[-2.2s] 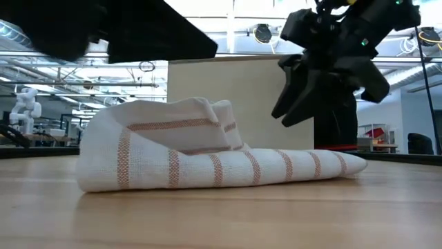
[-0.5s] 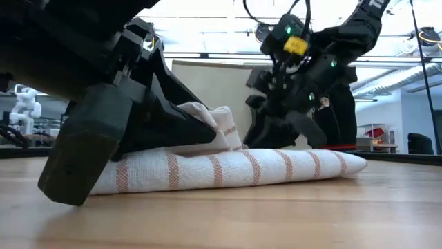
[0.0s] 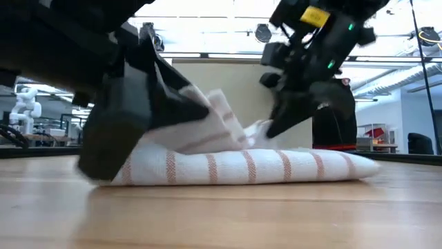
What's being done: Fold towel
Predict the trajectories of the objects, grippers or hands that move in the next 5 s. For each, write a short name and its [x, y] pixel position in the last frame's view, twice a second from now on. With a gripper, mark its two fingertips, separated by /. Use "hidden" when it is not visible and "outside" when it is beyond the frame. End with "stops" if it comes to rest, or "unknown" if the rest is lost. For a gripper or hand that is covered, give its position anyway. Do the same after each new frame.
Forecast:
white towel with red stripes: [221, 151] [283, 141] [334, 133] [345, 145] [342, 159] [340, 156] [338, 154] [338, 154] [338, 164] [338, 172] [337, 171]
robot's left gripper: [201, 96]/[209, 119] [195, 80]/[206, 100] [198, 73]/[211, 91] [222, 91]/[234, 107] [234, 95]/[247, 110] [236, 100]/[251, 111] [234, 104]/[247, 116] [233, 104]/[246, 115] [233, 102]/[245, 115] [248, 91]/[261, 106] [266, 132]/[275, 147]
robot's right gripper: [263, 137]/[263, 137] [325, 107]/[325, 107] outside outside outside outside outside outside [336, 151]/[327, 145] [373, 114]/[358, 114] outside

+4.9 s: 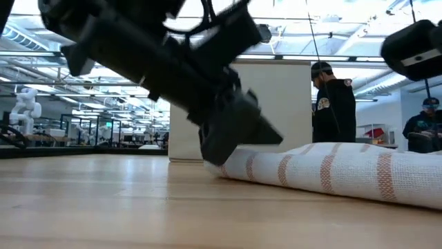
white towel with red stripes: [338, 172] [331, 170] [325, 169] [318, 168] [318, 168] [318, 168] [314, 165] [302, 162] [290, 158] [284, 153] [287, 144]
robot's left gripper: [273, 121]/[284, 135] [259, 127]/[266, 145] [280, 152]/[281, 170] [269, 149]/[269, 165] [270, 134]/[263, 152] [283, 118]/[285, 134] [290, 130]/[298, 134] [293, 174]/[301, 183] [292, 177]/[300, 186] stops
robot's right gripper: outside outside outside outside/[424, 122] outside/[422, 135] outside/[402, 166] outside outside [342, 84]/[341, 83] [288, 132]/[275, 121] [361, 81]/[345, 71]

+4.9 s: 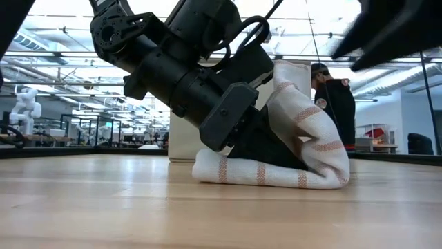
white towel with red stripes: [287, 144] [287, 144] [269, 142] [259, 149] [247, 156] [244, 159] [256, 156] [256, 160] [261, 159] [265, 158] [269, 158]
robot's left gripper: [290, 180]/[298, 188] [291, 177]/[299, 185] [270, 115]/[272, 127] [200, 134]/[197, 150] [206, 164]/[205, 181] [202, 143]/[200, 158] [246, 77]/[247, 78] [240, 156]/[241, 169] [241, 160]/[244, 171] [246, 158]/[250, 168] [248, 158]/[253, 167]
robot's right gripper: [346, 65]/[327, 55] [338, 136]/[331, 124] [310, 128]/[305, 117] [297, 126]/[290, 116] [271, 145]/[264, 137] [270, 155]/[261, 147] [272, 115]/[263, 112] [290, 136]/[281, 132] [346, 126]/[311, 121] [334, 162]/[282, 137] [294, 184]/[281, 165]

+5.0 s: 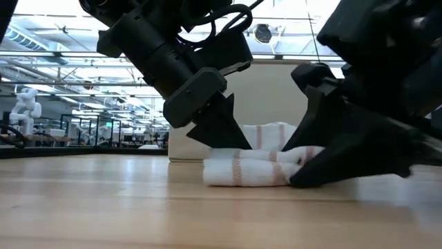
white towel with red stripes: [269, 158] [272, 123] [268, 64] [260, 12] [251, 35] [239, 66] hidden hidden hidden hidden hidden
robot's left gripper: [248, 158]/[253, 167] [251, 125]/[255, 128] [220, 46]/[225, 46] [213, 42]/[216, 36] [213, 37]/[215, 29] [213, 38]/[214, 31] [213, 38]/[214, 31] [215, 42]/[218, 37] [215, 43]/[220, 41] [212, 31]/[217, 38] [237, 21]/[243, 21]
robot's right gripper: [294, 184]/[281, 165] [295, 169]/[293, 166] outside outside outside [238, 47]/[239, 46] [252, 82]/[249, 82] [253, 23]/[251, 26] outside outside outside

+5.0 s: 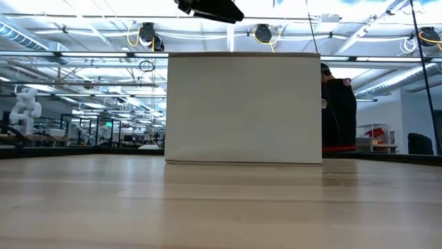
robot's left gripper: [237, 21]/[243, 21] [185, 43]/[189, 38] [152, 55]/[151, 46] [144, 62]/[143, 54] [143, 70]/[142, 62] [143, 72]/[142, 65] [143, 75]/[142, 68] stops
robot's right gripper: outside outside outside [372, 5]/[359, 13] [355, 49]/[348, 51] [357, 61]/[350, 62] [360, 52]/[352, 55] stops

